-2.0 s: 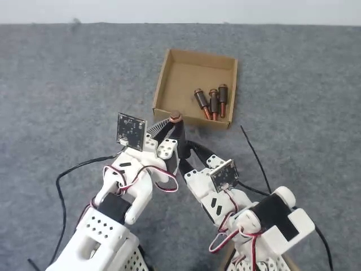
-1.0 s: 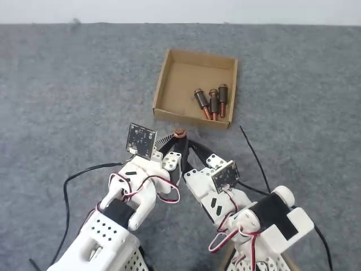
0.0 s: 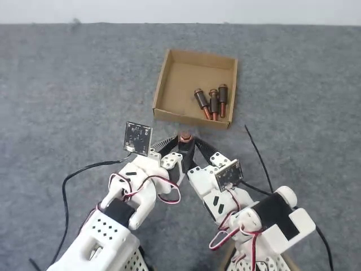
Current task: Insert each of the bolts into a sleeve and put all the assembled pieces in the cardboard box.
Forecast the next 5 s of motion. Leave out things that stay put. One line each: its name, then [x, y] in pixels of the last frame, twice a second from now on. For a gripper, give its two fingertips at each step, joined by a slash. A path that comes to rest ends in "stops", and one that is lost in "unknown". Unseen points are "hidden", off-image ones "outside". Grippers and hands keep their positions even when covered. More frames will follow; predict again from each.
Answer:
copper bolt: [186, 144] [189, 144] [191, 143] [194, 141] [197, 140] [199, 140] [201, 139] [209, 106] hidden [210, 89] [206, 101]
black sleeve: [188, 142] [190, 141] [191, 141] [194, 140] [196, 139] [199, 138] [201, 137] [209, 105] hidden [209, 86] hidden
left gripper: [178, 136]/[191, 141] [182, 133]/[196, 138] [184, 128]/[199, 134] [175, 127]/[192, 131] [155, 135]/[169, 138] [132, 145]/[142, 146] [109, 156]/[115, 155] stops
right gripper: [183, 142]/[194, 138] [186, 142]/[196, 138] [187, 142]/[197, 138] [189, 140]/[200, 137] [191, 139]/[202, 136] [193, 138]/[205, 135] [195, 137]/[207, 134] [204, 105]/[215, 102] [207, 81]/[218, 78] [205, 87]/[215, 83] [201, 99]/[211, 97]

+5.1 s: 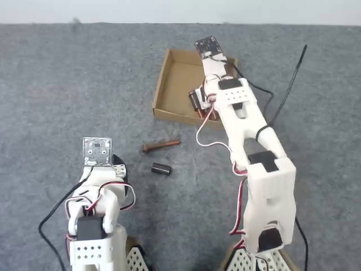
left gripper: [109, 156]/[115, 155] [109, 156]/[115, 155] [109, 156]/[115, 155] [106, 156]/[112, 156] [90, 159]/[96, 158] [80, 160]/[86, 159] [80, 162]/[86, 161] [79, 165]/[85, 164] stops
right gripper: [200, 102]/[210, 99] [199, 102]/[212, 99] [195, 105]/[208, 101] [188, 114]/[201, 108] [172, 143]/[183, 135] [159, 165]/[170, 154] [155, 172]/[165, 159] [157, 175]/[166, 160] [159, 174]/[164, 163] [158, 169]/[164, 160] [188, 163]/[196, 156]

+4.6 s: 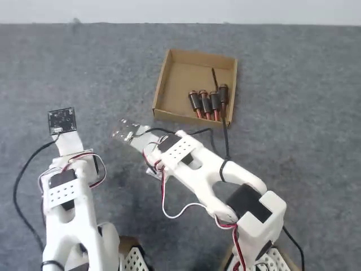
copper bolt: hidden [161, 146] [161, 146] [161, 146] [161, 146] [161, 146] [161, 146] [160, 145] [156, 140] [157, 133] [158, 132]
left gripper: [79, 165]/[85, 164] [79, 164]/[85, 163] [86, 154]/[92, 153] [114, 145]/[122, 143] [154, 139]/[165, 138] [144, 141]/[159, 139] [136, 145]/[150, 143] [138, 147]/[152, 145] [137, 134]/[150, 131] [142, 121]/[154, 117] [144, 119]/[155, 116]
right gripper: [158, 168]/[164, 159] [195, 161]/[204, 156] [240, 165]/[250, 163] [261, 170]/[272, 168] stops

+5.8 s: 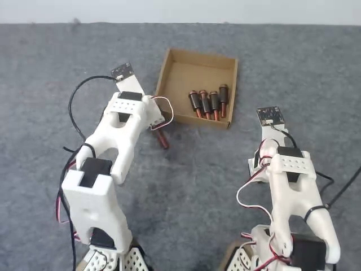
copper bolt: [159, 132] [155, 137] [152, 143] [146, 148] [136, 151] [133, 152] [133, 152] [133, 152] [133, 152] [133, 152] [132, 149]
black sleeve: hidden hidden hidden hidden hidden hidden hidden [251, 73] [217, 102] [200, 125] [197, 140]
left gripper: [147, 121]/[157, 117] [146, 127]/[156, 124] [145, 132]/[154, 131] [141, 137]/[149, 137] [131, 140]/[139, 139] [127, 142]/[135, 141] [127, 142]/[135, 141] [127, 142]/[135, 141] [127, 142]/[135, 141] [127, 142]/[135, 141] [127, 138]/[135, 137]
right gripper: [261, 172]/[271, 171] [261, 172]/[271, 171] [261, 172]/[271, 171] [260, 159]/[271, 157] [258, 124]/[269, 122] [253, 95]/[264, 92] [246, 82]/[257, 80] [245, 70]/[257, 69] [211, 100]/[223, 98] [194, 124]/[206, 121] [191, 139]/[203, 136]

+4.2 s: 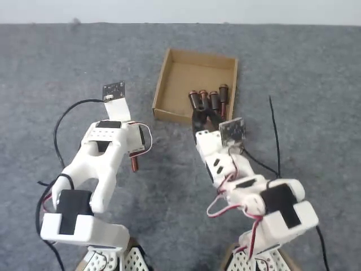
copper bolt: [133, 152] [133, 152] [132, 141] [133, 124] [162, 102] [178, 100] [188, 110] [187, 113] [186, 117] [186, 120] [188, 125]
black sleeve: [201, 116] [199, 134] [196, 141] [193, 142] [193, 142] [190, 145] [190, 145] hidden hidden hidden [190, 142]
left gripper: [127, 142]/[135, 141] [127, 142]/[135, 141] [126, 130]/[135, 129] [127, 112]/[136, 111] [157, 93]/[166, 94] [173, 91]/[182, 92] [183, 102]/[192, 104] [183, 105]/[191, 107] [181, 109]/[190, 112] [181, 112]/[189, 114] [182, 118]/[190, 120]
right gripper: [195, 114]/[207, 112] [193, 133]/[204, 130] [190, 140]/[202, 136] [188, 141]/[200, 138] [188, 141]/[199, 138] [184, 144]/[195, 141] [184, 144]/[195, 141] [181, 146]/[192, 142] [181, 145]/[192, 141] [182, 143]/[193, 139] [185, 141]/[195, 138]

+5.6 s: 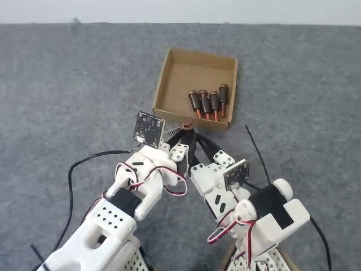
copper bolt: [189, 134] [190, 135] [193, 138] [196, 140] [197, 140] [198, 139] [206, 134] [209, 122] [213, 105] [217, 93] [218, 89]
black sleeve: [191, 139] [192, 139] [194, 138] [195, 138] [197, 138] [197, 138] [206, 133] [209, 121] [213, 104] [217, 91] [218, 86]
left gripper: [183, 128]/[192, 130] [182, 127]/[193, 130] [183, 129]/[197, 134] [178, 132]/[199, 138] [150, 131]/[162, 134] [118, 146]/[123, 146] [102, 159]/[108, 158] [98, 160]/[104, 159] stops
right gripper: [186, 139]/[197, 135] [187, 138]/[198, 135] [188, 138]/[200, 134] [189, 138]/[201, 134] [190, 137]/[203, 133] [191, 137]/[204, 133] [199, 132]/[212, 128] [203, 120]/[215, 118] [207, 105]/[219, 102] [212, 93]/[223, 90] [213, 88]/[223, 85]

